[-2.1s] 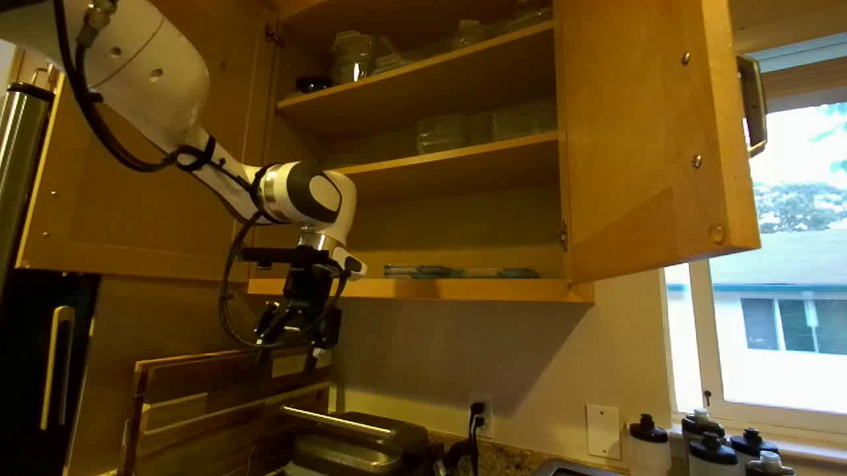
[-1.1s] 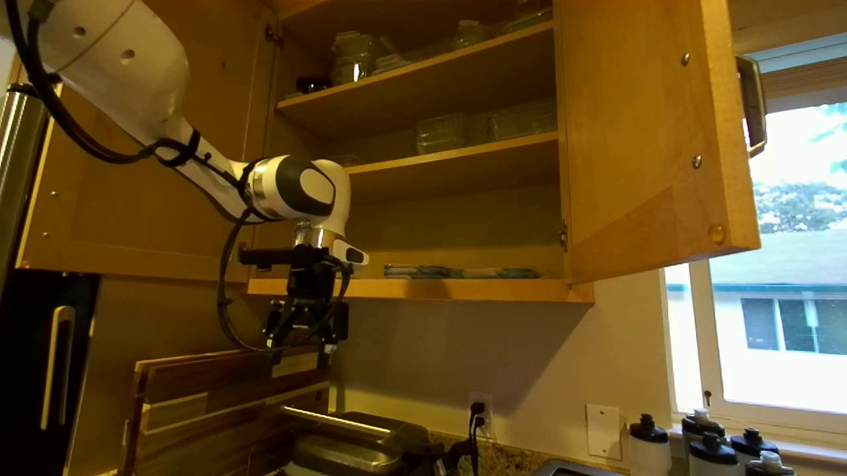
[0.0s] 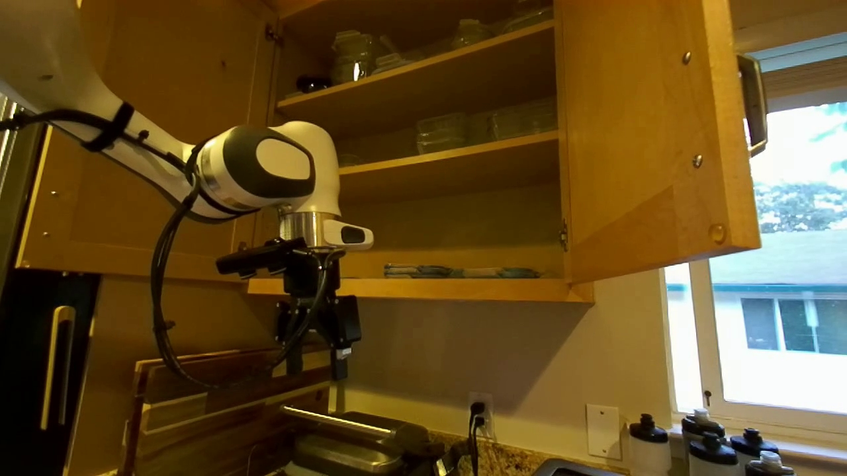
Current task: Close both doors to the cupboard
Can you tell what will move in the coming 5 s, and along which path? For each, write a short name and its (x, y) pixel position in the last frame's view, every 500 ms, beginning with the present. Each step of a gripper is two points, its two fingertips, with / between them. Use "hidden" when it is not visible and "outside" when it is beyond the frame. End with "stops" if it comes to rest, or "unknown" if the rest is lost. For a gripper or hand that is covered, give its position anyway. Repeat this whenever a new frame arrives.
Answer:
gripper: (339, 379)/(297, 375) (341, 379)/(297, 376) (353, 373)/(310, 373) (369, 385)/(337, 384) (390, 389)/(373, 384) (436, 361)/(408, 372) (437, 356)/(408, 369) (480, 339)/(439, 367) (593, 329)/(507, 368) (678, 267)/(567, 331) (779, 199)/(638, 304)

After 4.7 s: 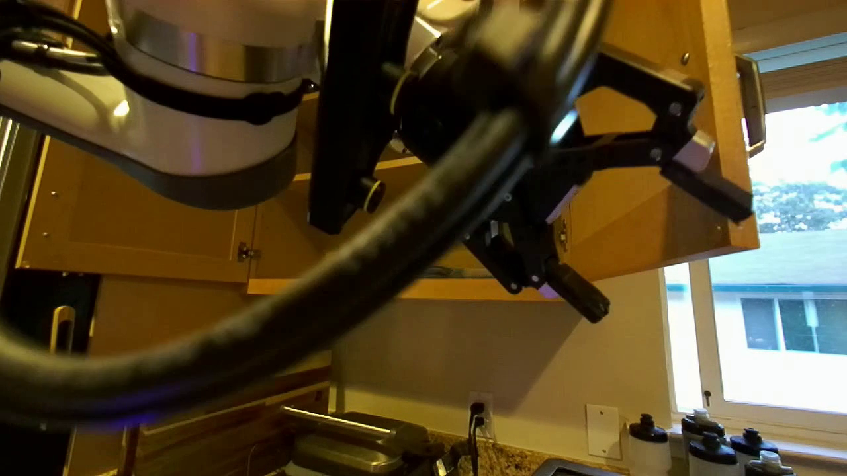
wooden cupboard door: (652, 132) (654, 132) (657, 132) (622, 132) (566, 132) (542, 132) (515, 132) (500, 132) (519, 132) (556, 132) (592, 132)
gripper: (738, 214)/(608, 309) (770, 206)/(641, 300) (766, 196)/(649, 287) (686, 198)/(595, 299) (549, 203)/(490, 304) (531, 203)/(476, 305) (465, 196)/(413, 290) (389, 202)/(349, 270) (399, 222)/(351, 289) (423, 287)/(345, 371) (488, 327)/(401, 415)

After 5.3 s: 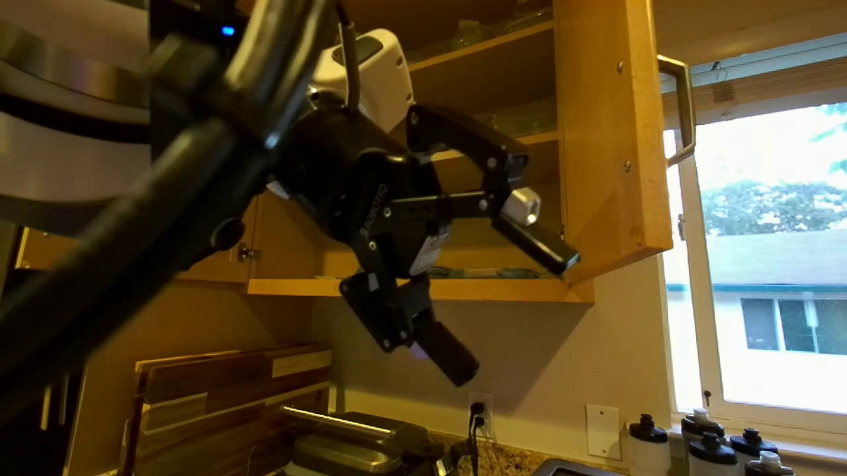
wooden cupboard door: (611, 132) (633, 132) (655, 132) (655, 132) (653, 132) (652, 132) (652, 132) (655, 132) (655, 132) (656, 132) (648, 132)
gripper: (563, 272)/(472, 374) (710, 178)/(590, 308) (713, 162)/(611, 271) (651, 183)/(577, 269) (644, 211)/(566, 293) (734, 228)/(597, 328) outside/(678, 268) outside/(722, 270) outside/(703, 280) outside/(698, 279) (794, 194)/(657, 271)

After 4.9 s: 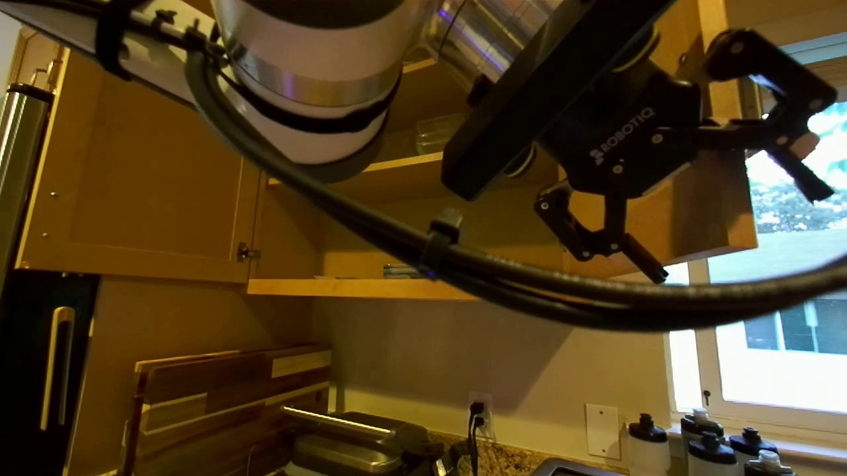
wooden cupboard door: (651, 132) (617, 132) (559, 132) (497, 133) (460, 135) (452, 138) (456, 139) (458, 139) stops
gripper: (809, 195)/(666, 273) (721, 195)/(602, 268) (608, 215)/(514, 280) (481, 224)/(410, 283) (377, 236)/(322, 285) (324, 242)/(278, 281) (339, 255)/(292, 293) (387, 287)/(331, 323) (380, 342)/(310, 368) (379, 353)/(307, 377) (342, 356)/(270, 370)

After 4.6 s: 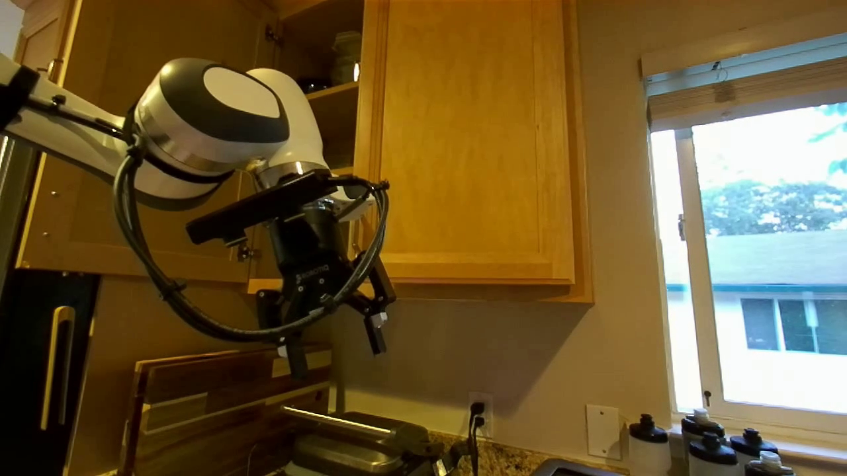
gripper: (378, 353)/(306, 377) (329, 354)/(258, 366) (275, 324)/(209, 329) (257, 292)/(196, 303) (254, 288)/(195, 298) (215, 294)/(154, 297) (142, 291)/(77, 284) (96, 278)/(28, 267) (68, 271)/outside (66, 262)/outside (80, 257)/(16, 242)

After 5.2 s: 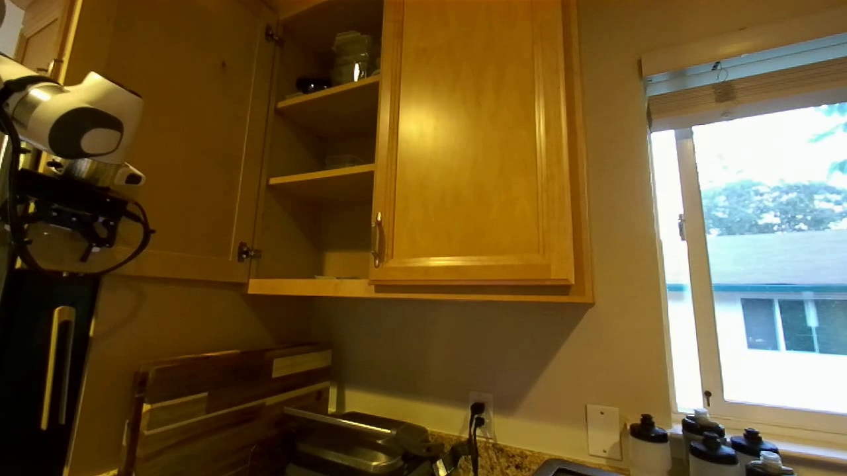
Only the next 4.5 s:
wooden cupboard door: (152, 140) (154, 140) (161, 139) (184, 138) (221, 138) (282, 140) (294, 141) (301, 142) stops
gripper: (83, 257)/(19, 244) (86, 256)/(24, 243) (101, 256)/(39, 243) (140, 258)/(80, 244) (216, 260)/(163, 248) (288, 262)/(246, 260) (294, 267)/(257, 273) (252, 295)/(210, 296) (234, 325)/(192, 316) (233, 341)/(193, 330)

